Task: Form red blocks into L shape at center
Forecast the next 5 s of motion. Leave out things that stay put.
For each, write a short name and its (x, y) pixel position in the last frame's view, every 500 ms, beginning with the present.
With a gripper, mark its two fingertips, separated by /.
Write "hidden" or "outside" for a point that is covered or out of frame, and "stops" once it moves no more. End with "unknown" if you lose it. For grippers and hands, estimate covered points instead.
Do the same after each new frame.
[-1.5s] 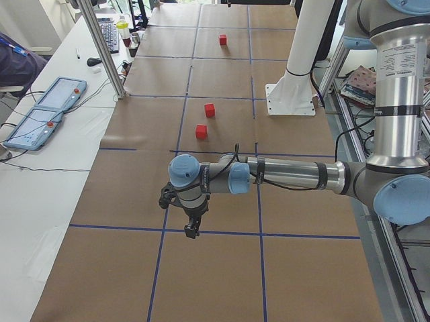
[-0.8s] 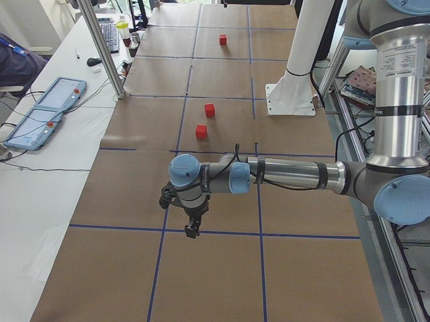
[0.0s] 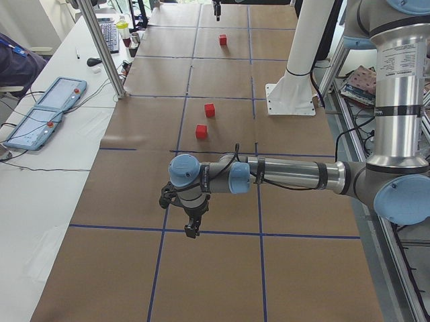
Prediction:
red cube: (222, 40) (222, 40) (222, 40) (221, 40) (218, 40) (216, 53) (214, 72) (215, 83) (217, 93) stops
robot's right gripper: (218, 30)/(216, 25) (220, 40)/(218, 34) (224, 45)/(221, 39) (224, 47)/(223, 43) (220, 48)/(218, 44) (214, 65)/(214, 61) (214, 88)/(215, 83) (215, 101)/(216, 95) (217, 102)/(217, 96) (218, 103)/(219, 96) (215, 100)/(217, 91)

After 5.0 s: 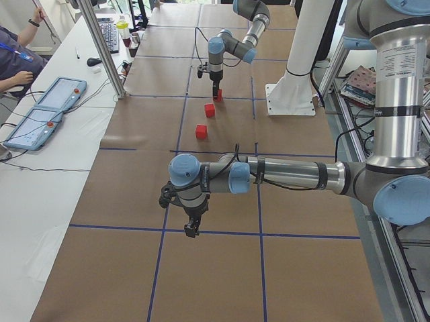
robot's left gripper: (196, 233)/(205, 210) (195, 230)/(204, 208) (180, 218)/(193, 198) (171, 195)/(183, 176) (177, 162)/(187, 145) (192, 126)/(197, 111) (210, 115)/(210, 102) (213, 112)/(210, 101) (212, 113)/(209, 103) (210, 117)/(207, 107) (210, 118)/(208, 110)
robot's right gripper: (215, 100)/(217, 91) (199, 78)/(202, 70) (187, 50)/(188, 42) (191, 24)/(188, 17) (211, 8)/(207, 2) (228, 4)/outside stops

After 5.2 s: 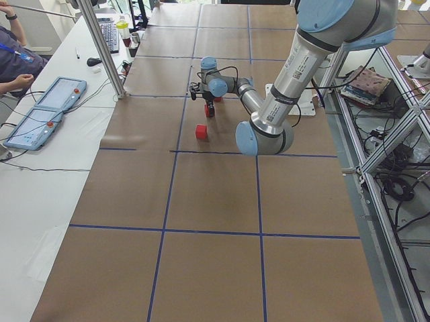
red cube: (210, 110) (206, 102) (203, 93) (204, 91) (206, 92) stops
robot's left gripper: (210, 116)/(208, 110) (205, 108)/(205, 102) (201, 98)/(202, 92) (203, 99)/(204, 93) (206, 99)/(206, 93) stops

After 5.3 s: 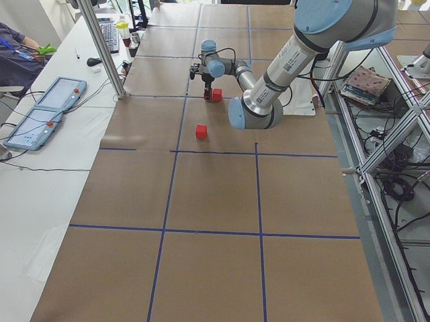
red cube: (201, 131) (201, 131) (201, 131) (201, 131) (201, 131) (201, 131) (201, 131) (201, 131) (201, 131) (200, 128) (198, 117)
robot's left gripper: (207, 100)/(208, 94) (208, 100)/(208, 94) (208, 100)/(209, 93) (201, 96)/(202, 85) (193, 106)/(195, 95) (188, 130)/(193, 118) (193, 135)/(197, 123) (200, 136)/(204, 124) (201, 138)/(204, 127) (198, 136)/(200, 129) (193, 123)/(191, 116)

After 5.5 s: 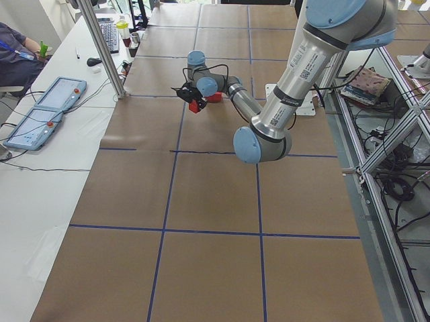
red cube: (196, 106) (201, 103) (206, 100) stops
robot's left gripper: (198, 112)/(191, 107) (209, 107)/(200, 105) (212, 103)/(203, 102) (213, 103)/(205, 102) (213, 103)/(205, 102) (212, 104)/(204, 103) (212, 105)/(203, 104) (212, 105)/(203, 104) (216, 101)/(202, 98) (222, 97)/(208, 92) (220, 112)/(211, 102)

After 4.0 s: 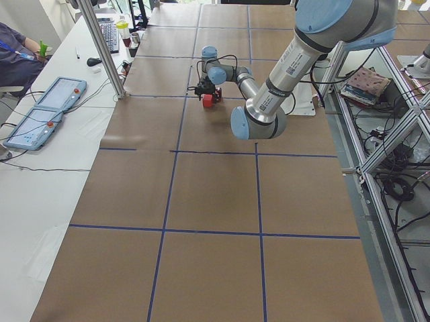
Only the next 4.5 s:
robot's left gripper: (216, 101)/(202, 98) (222, 97)/(208, 92) (220, 112)/(211, 102) (202, 133)/(203, 121) (187, 165)/(193, 150) (189, 214)/(196, 192) (199, 229)/(203, 205) (194, 225)/(199, 202) stops

